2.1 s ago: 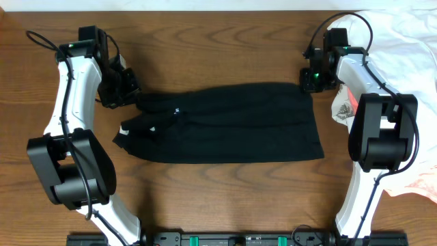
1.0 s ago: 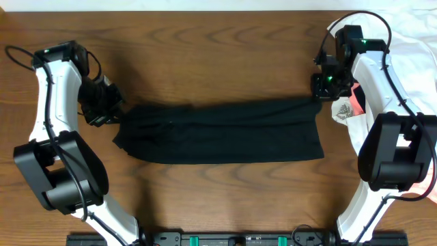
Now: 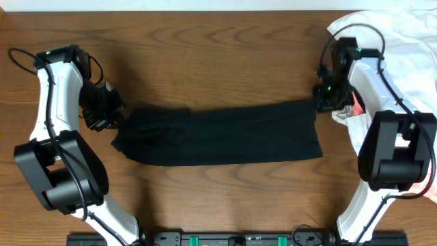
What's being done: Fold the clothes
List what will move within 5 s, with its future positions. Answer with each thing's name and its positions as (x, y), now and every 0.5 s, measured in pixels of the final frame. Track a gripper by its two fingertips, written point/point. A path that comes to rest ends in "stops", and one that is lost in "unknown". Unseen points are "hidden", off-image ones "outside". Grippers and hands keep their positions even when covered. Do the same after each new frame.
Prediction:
robot's right gripper: (320, 109)/(323, 109) (302, 94)/(316, 94) (286, 100)/(302, 90) (284, 117)/(290, 103) (284, 114)/(289, 101) (283, 109)/(287, 99) (286, 108)/(286, 108) (290, 118)/(290, 118) (290, 130)/(293, 128) (289, 121)/(290, 120) (288, 133)/(291, 132)

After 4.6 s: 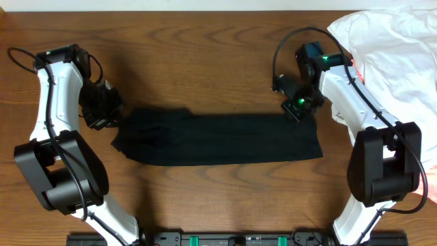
robot's left gripper: (126, 123)/(127, 123) (126, 124)/(127, 124) (132, 128)/(132, 128) (140, 109)/(141, 109) (132, 131)/(133, 130) (136, 157)/(137, 156) (117, 111)/(118, 111) (150, 104)/(151, 104) (159, 153)/(159, 152) (148, 140)/(149, 139) (144, 140)/(148, 138)
robot's right gripper: (289, 118)/(290, 117) (288, 134)/(291, 132) stops

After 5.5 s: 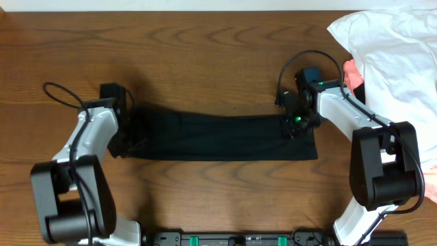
robot's left gripper: (133, 150)/(141, 146) (112, 135)/(120, 129) (142, 117)/(151, 113) (149, 131)/(156, 127) (149, 130)/(156, 127) (149, 129)/(157, 126) (149, 129)/(157, 125) (149, 129)/(157, 126) (149, 129)/(157, 126) (147, 119)/(158, 115) (146, 113)/(157, 109)
robot's right gripper: (285, 134)/(291, 132) (285, 134)/(291, 132) (284, 134)/(291, 132) (288, 145)/(295, 143) (303, 148)/(310, 147) (314, 160)/(321, 160) (291, 113)/(298, 112) (275, 136)/(282, 134) (300, 138)/(308, 138) (300, 122)/(307, 122) (297, 116)/(307, 116)

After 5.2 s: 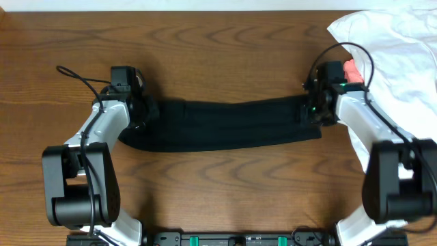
robot's left gripper: (146, 114)/(157, 109) (146, 115)/(157, 111) (146, 115)/(157, 111) (146, 115)/(157, 111) (146, 115)/(157, 111) (146, 116)/(157, 112) (150, 117)/(166, 111) (145, 107)/(163, 100) stops
robot's right gripper: (297, 116)/(313, 117) (312, 111)/(336, 113) (299, 123)/(320, 126) (295, 118)/(313, 121) (296, 122)/(302, 124) (299, 124)/(299, 124) (311, 119)/(311, 119) (327, 111)/(327, 111) (279, 110)/(279, 110) (257, 113)/(257, 113) (247, 121)/(248, 121)

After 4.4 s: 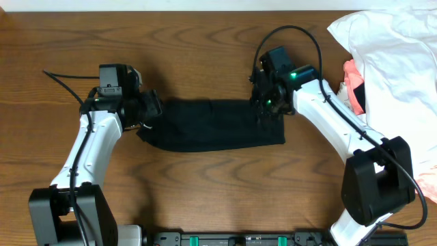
robot's left gripper: (145, 109)/(163, 102) (145, 109)/(163, 102) (145, 109)/(163, 102) (145, 109)/(163, 102) (145, 110)/(163, 103) (145, 110)/(163, 103) (145, 110)/(163, 103) (145, 114)/(165, 106) (140, 125)/(161, 116) (145, 119)/(167, 113) (145, 112)/(168, 107)
robot's right gripper: (258, 113)/(258, 113) (250, 118)/(251, 118) (234, 128)/(246, 122) (246, 117)/(256, 114) (228, 126)/(236, 123) (219, 132)/(226, 129) (221, 130)/(227, 127) (249, 114)/(256, 112) (248, 120)/(255, 118) stops

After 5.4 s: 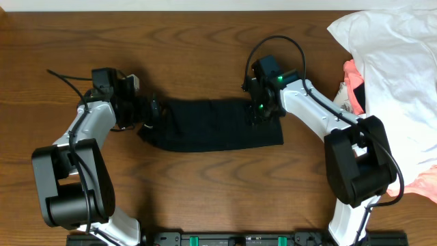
robot's left gripper: (138, 113)/(163, 106) (147, 111)/(170, 105) (146, 120)/(170, 115) (148, 119)/(167, 115) (148, 119)/(171, 114) (132, 120)/(160, 114) (132, 120)/(160, 113) (123, 115)/(153, 108) (131, 124)/(159, 118) (145, 124)/(162, 120) (156, 120)/(157, 120)

